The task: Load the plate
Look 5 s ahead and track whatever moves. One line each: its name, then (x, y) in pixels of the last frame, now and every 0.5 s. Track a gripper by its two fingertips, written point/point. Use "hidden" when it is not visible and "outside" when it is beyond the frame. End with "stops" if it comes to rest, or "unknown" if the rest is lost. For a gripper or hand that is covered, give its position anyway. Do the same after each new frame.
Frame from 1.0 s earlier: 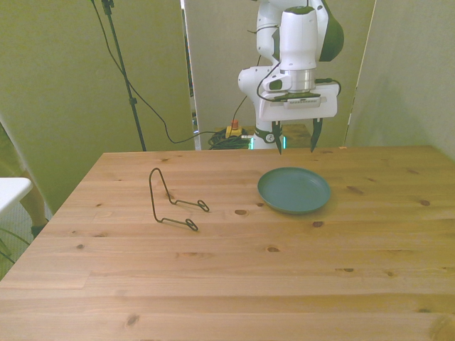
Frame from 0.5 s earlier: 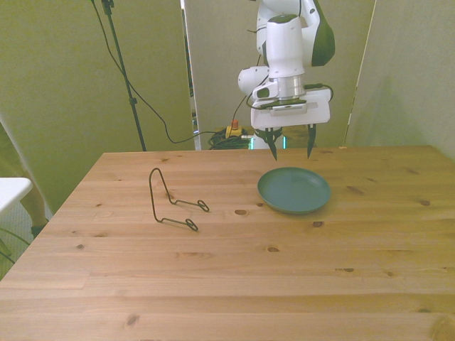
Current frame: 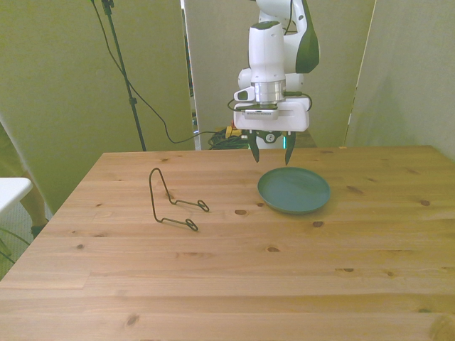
green plate: (294, 190) (294, 190) (294, 190) (294, 190) (298, 191) (303, 188) (278, 160) (242, 133) (202, 120) (179, 117) (180, 121)
robot gripper: (257, 163)/(287, 166) (254, 172)/(281, 175) (259, 182)/(288, 183) (261, 181)/(282, 183) (267, 181)/(277, 183) (270, 182)/(274, 183) (248, 144)/(251, 145) (218, 107)/(220, 109) (183, 89)/(186, 91) (165, 81)/(168, 83) (166, 82)/(169, 84)

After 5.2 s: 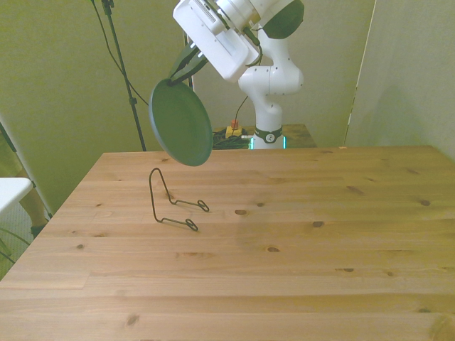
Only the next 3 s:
green plate: (181, 122) (172, 140) (167, 156) (167, 168) (166, 175) (166, 179) (168, 184)
robot gripper: (167, 82)/(169, 85) (161, 99)/(163, 101) (158, 115)/(160, 117) (160, 127)/(161, 129) (159, 134)/(161, 136) (158, 138)/(161, 142) (156, 127)/(163, 142)

